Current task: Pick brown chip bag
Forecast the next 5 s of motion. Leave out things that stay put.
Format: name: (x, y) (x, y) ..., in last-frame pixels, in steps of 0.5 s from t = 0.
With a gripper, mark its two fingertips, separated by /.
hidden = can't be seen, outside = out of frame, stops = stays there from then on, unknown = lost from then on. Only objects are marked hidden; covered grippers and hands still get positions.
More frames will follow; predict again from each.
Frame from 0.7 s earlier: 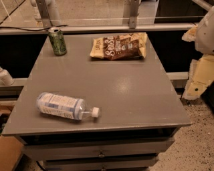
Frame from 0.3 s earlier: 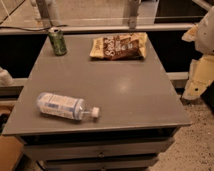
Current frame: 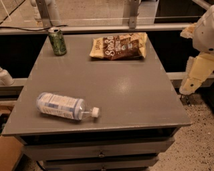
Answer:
brown chip bag: (120, 47) (120, 47) (120, 47) (120, 47) (120, 47) (120, 47) (119, 47) (119, 46) (120, 44) (121, 42) (122, 39)
robot gripper: (183, 92)/(181, 34) (172, 75)/(178, 23) (162, 62)/(173, 18) (153, 56)/(166, 18) (146, 57)/(158, 24) (138, 58)/(151, 29) (134, 57)/(144, 34) (132, 54)/(138, 38) (134, 49)/(136, 41) (136, 42)/(138, 36) (137, 36)/(139, 31)

